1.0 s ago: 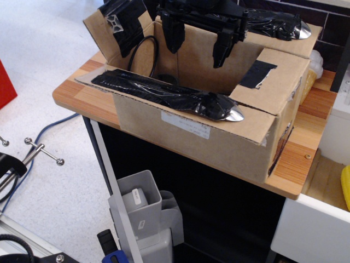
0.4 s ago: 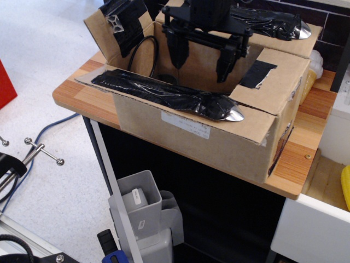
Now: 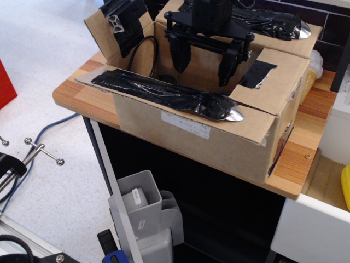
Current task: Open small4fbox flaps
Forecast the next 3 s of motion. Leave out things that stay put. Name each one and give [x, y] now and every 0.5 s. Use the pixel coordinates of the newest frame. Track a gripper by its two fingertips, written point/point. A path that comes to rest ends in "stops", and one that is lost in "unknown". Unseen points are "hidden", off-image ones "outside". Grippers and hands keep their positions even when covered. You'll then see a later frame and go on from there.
cardboard box with taped flaps: [203, 88] [203, 88] [209, 88] [211, 89] stops
black robot gripper: [180, 73]/[222, 86] [192, 71]/[234, 82] [203, 62]/[249, 72] [253, 53]/[301, 69] [290, 60]/[337, 79] [304, 77]/[348, 95] [307, 94]/[349, 111]

